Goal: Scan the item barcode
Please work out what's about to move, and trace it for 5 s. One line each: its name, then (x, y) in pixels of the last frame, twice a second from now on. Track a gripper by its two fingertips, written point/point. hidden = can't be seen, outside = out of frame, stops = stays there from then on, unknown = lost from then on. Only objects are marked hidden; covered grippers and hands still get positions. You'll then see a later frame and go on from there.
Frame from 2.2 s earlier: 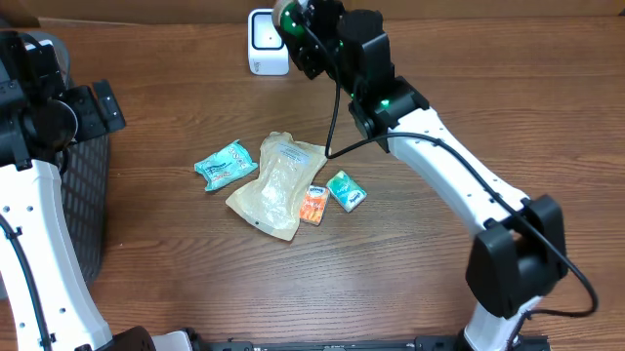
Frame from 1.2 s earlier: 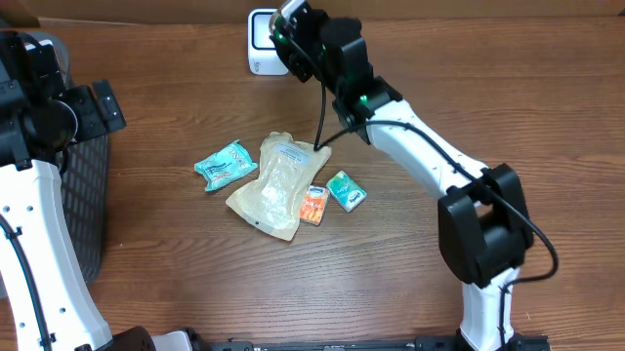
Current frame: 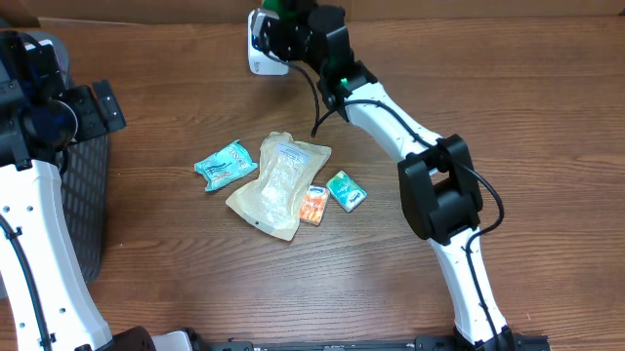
jar with green lid: (277, 4) (276, 10) (274, 10) (339, 50) (385, 87) (419, 122) (439, 142) stops
robot's right gripper: (271, 23)/outside (270, 29)/(276, 5) (268, 31)/(277, 6) (317, 39)/(339, 17) (400, 101)/(425, 92) (426, 127)/(450, 126) (424, 132)/(466, 133) (404, 114)/(443, 122) (364, 165)/(377, 164) (346, 197)/(347, 197) (357, 202)/(357, 202)

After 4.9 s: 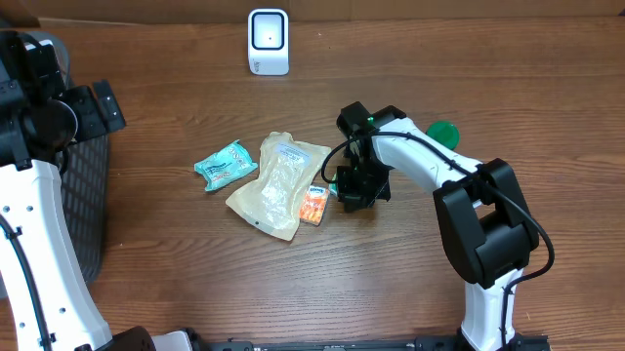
small teal tissue pack: (347, 189) (347, 184) (348, 179) (350, 176) (359, 176) (364, 176) (364, 176) (364, 176) (361, 176) (344, 170) (346, 142)
robot's right gripper: (352, 208)/(352, 208) (368, 155)/(372, 156) (354, 148)/(368, 151) (316, 162)/(325, 163) (335, 176)/(344, 178) (365, 157)/(378, 158) (385, 169)/(396, 171) (375, 182)/(386, 184) (371, 185)/(374, 186) (356, 187)/(357, 187) (352, 144)/(352, 144)

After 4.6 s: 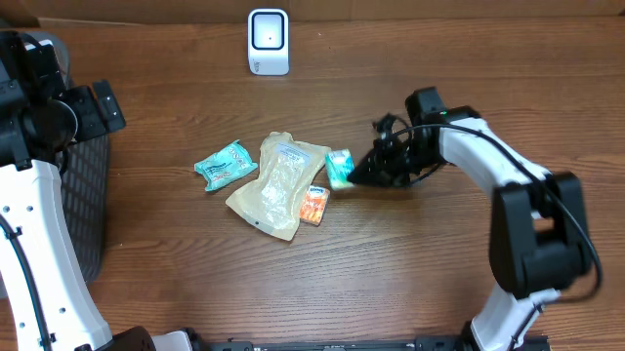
small teal tissue pack: (340, 169) (348, 135) (353, 115) (353, 115) (353, 116) (352, 124) (336, 95) (317, 36) hidden hidden hidden
robot's right gripper: (351, 177)/(351, 177) (358, 138)/(358, 138) (364, 136)/(363, 136) (365, 136)/(365, 136) (366, 135)/(366, 135) (360, 148)/(360, 148) (362, 113)/(362, 113) (318, 36)/(318, 36) (286, 22)/(286, 22) (283, 33)/(283, 33) (283, 41)/(283, 41)

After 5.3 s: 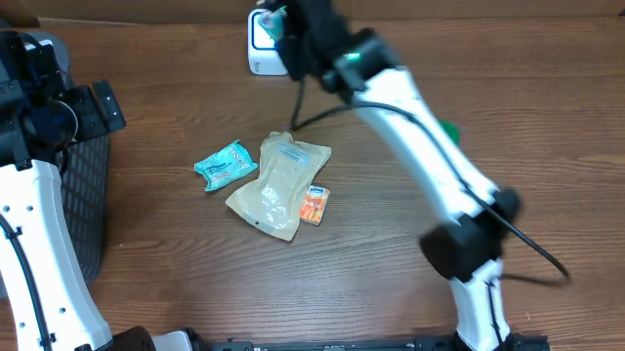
jar with green lid: (439, 142) (439, 142) (439, 142) (444, 142) (449, 142) (452, 141) stops
small teal tissue pack: (275, 25) (368, 103) (411, 155) (418, 156) (426, 157) (429, 157) (429, 156) (430, 155) hidden hidden (430, 155)
small orange tissue pack: (313, 205) (313, 205) (313, 205) (313, 205) (313, 205) (313, 205) (313, 205) (315, 205) (330, 194) (340, 187) hidden
robot's right gripper: (310, 48)/(310, 48) (390, 119)/(391, 119) (422, 153)/(422, 153) (438, 144)/(438, 144) (441, 143)/(454, 142) (413, 158)/(454, 156) (348, 183)/(356, 183) (318, 208)/(318, 208) (333, 198)/(335, 198) (337, 170)/(339, 170) (328, 200)/(334, 200)

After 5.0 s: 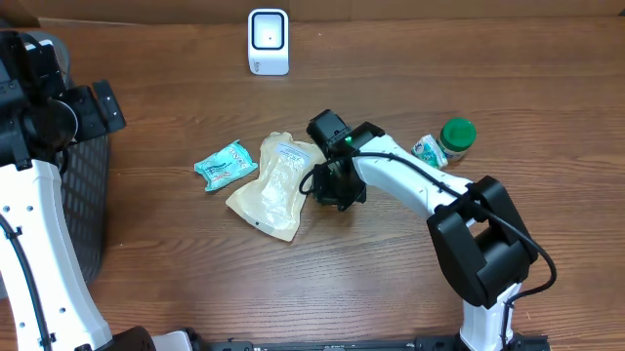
small orange tissue pack: hidden (352, 182) (352, 181) (353, 180) (348, 186) (335, 165) (342, 137) (345, 122) (345, 126) (339, 114) (326, 77)
robot's right gripper: (328, 200)/(334, 200) (345, 187)/(351, 188) (371, 160)/(381, 162) (366, 176)/(375, 176) (367, 184)/(367, 184) (352, 170)/(353, 170) (359, 136)/(359, 136) (361, 141)/(361, 141) (362, 143)/(362, 143) (360, 155)/(361, 155) (355, 102)/(355, 102)

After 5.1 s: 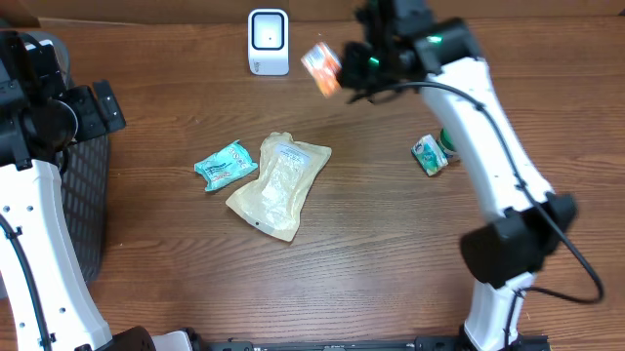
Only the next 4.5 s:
small orange tissue pack: (323, 69) (261, 2) hidden hidden hidden hidden (400, 160) (409, 172) stops
robot's right gripper: (341, 77)/(341, 77) (287, 10)/(287, 10) (287, 25)/(287, 25) (276, 28)/(276, 28) (297, 56)/(297, 55) (386, 117)/(386, 117) (417, 157)/(417, 157) (405, 154)/(428, 158) (350, 160)/(378, 166) (320, 182)/(343, 191)

